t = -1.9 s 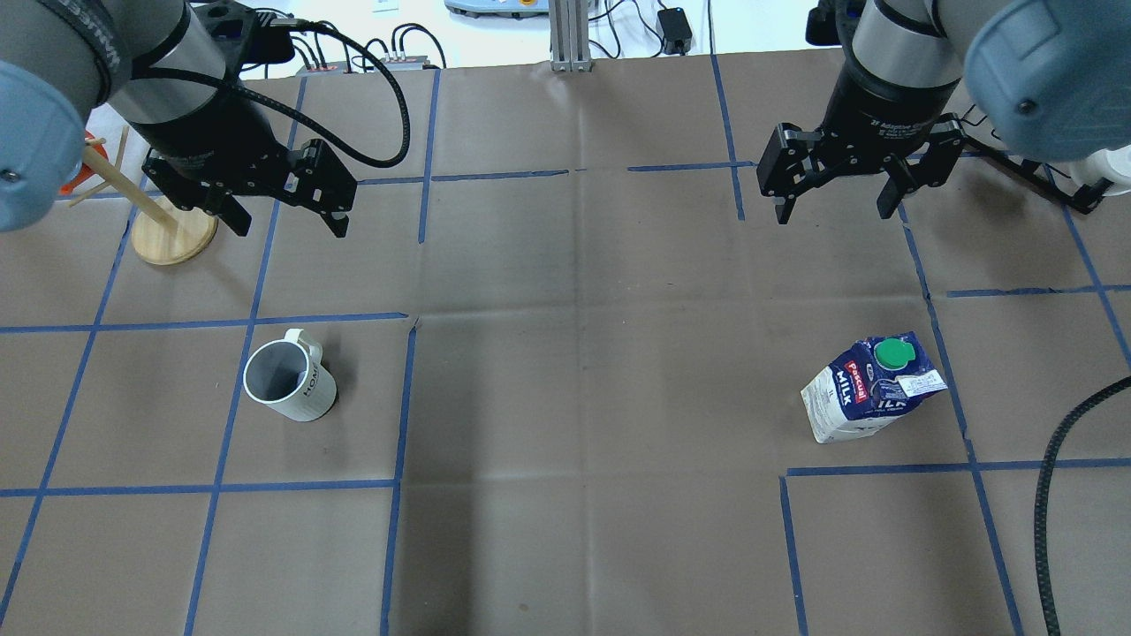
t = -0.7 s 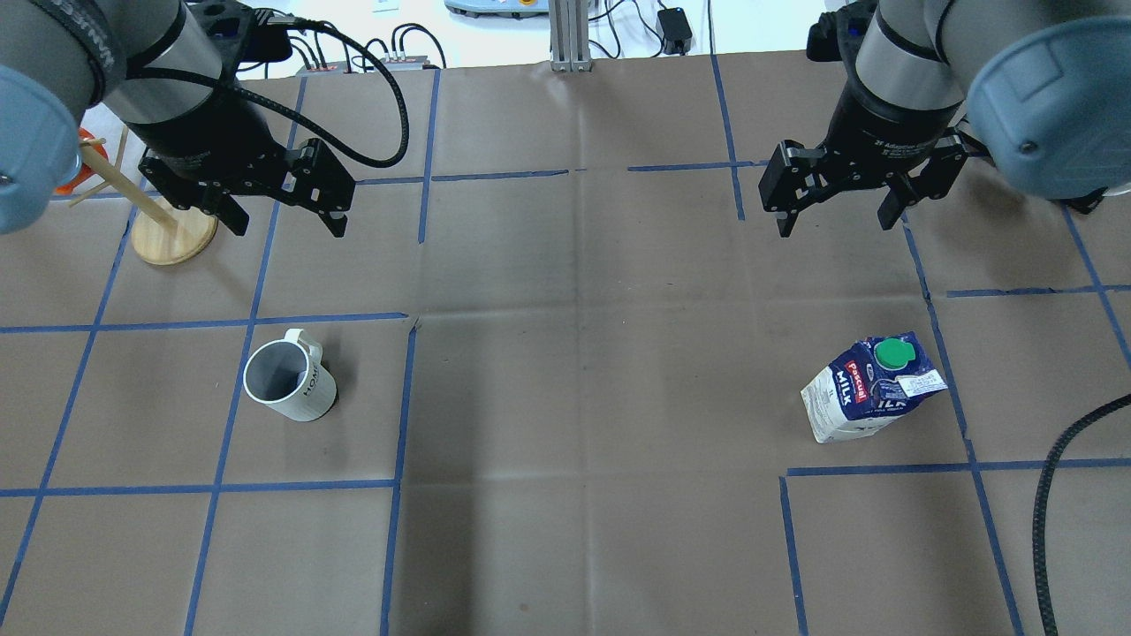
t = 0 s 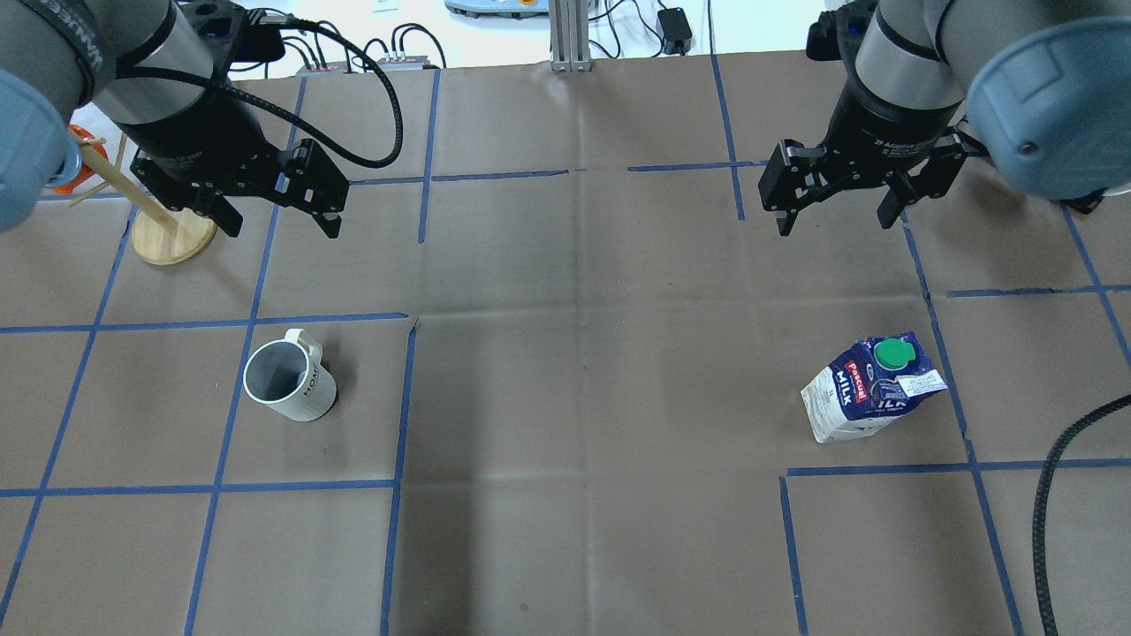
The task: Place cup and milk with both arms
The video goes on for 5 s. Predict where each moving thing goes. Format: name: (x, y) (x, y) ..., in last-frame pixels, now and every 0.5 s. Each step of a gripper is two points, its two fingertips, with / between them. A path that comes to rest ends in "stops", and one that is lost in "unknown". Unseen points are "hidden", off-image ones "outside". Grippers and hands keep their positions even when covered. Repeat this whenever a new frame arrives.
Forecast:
white mug: (292, 378) (292, 378) (292, 378) (292, 378) (292, 378) (292, 376) (291, 351) (290, 326) (327, 272) (432, 231) (500, 207)
robot's left gripper: (243, 230)/(333, 230) (250, 241)/(332, 247) (215, 303)/(285, 309) (204, 350)/(270, 353) (217, 359)/(278, 360) (232, 364)/(287, 365) (245, 372)/(284, 373) (259, 362)/(261, 362) (296, 263)/(298, 263) (419, 208)/(421, 208) (485, 192)/(487, 193)

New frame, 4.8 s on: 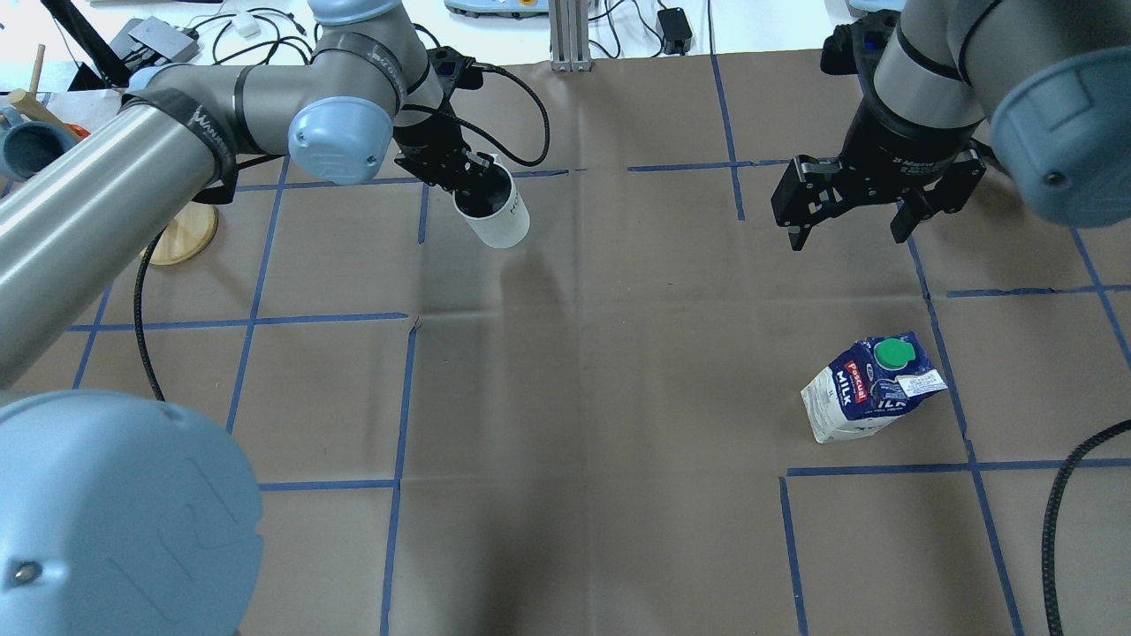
white mug: (493, 207) (509, 207) (526, 207) (536, 207) stops
robot's left gripper: (463, 200)/(465, 200) (499, 189)/(501, 189) (505, 199)/(507, 199) (508, 201)/(510, 201) (510, 204)/(512, 204) (503, 207)/(513, 209) (482, 201)/(526, 208) (443, 174)/(508, 182) (369, 175)/(448, 183) (267, 248)/(361, 251) (241, 312)/(336, 309)
robot's right gripper: (799, 241)/(893, 235) (800, 242)/(894, 236) (800, 242)/(893, 236) (799, 242)/(893, 236) (799, 242)/(893, 236) (801, 242)/(895, 235) (826, 239)/(920, 229) (858, 258)/(951, 248) (888, 296)/(980, 283) (876, 336)/(964, 321) (859, 361)/(938, 340)

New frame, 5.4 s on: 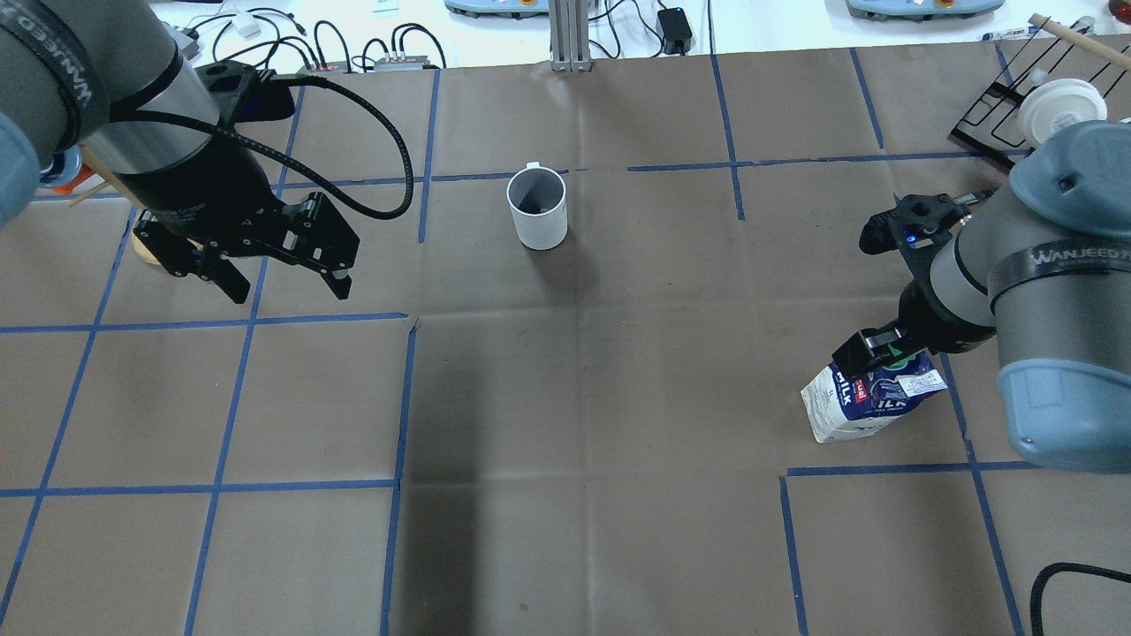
blue and white milk carton: (870, 387) (869, 387) (867, 387) (874, 367) (894, 328) (840, 281) (746, 229) (651, 177) (610, 176) (601, 180) (601, 184)
robot's left gripper: (250, 297)/(343, 293) (244, 262)/(336, 260) stops
robot's right gripper: (853, 370)/(928, 345) (847, 382)/(919, 359) (852, 375)/(906, 361) (864, 351)/(911, 340) (886, 302)/(937, 294) (890, 244)/(942, 239) (783, 151)/(832, 145) (634, 127)/(676, 122) (591, 150)/(629, 145) (582, 151)/(621, 146) (575, 133)/(641, 127)

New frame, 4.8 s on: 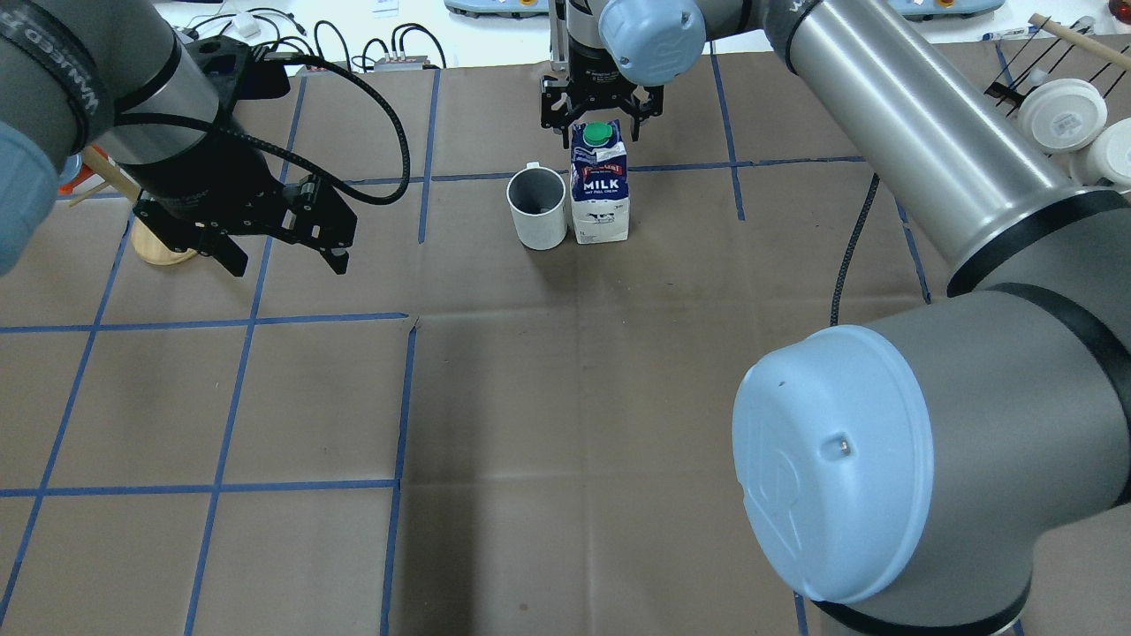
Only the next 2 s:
robot's right gripper: (576, 142)/(632, 136) (587, 121)/(657, 113) (665, 125)/(745, 113) (766, 183)/(857, 172) (784, 243)/(878, 233)

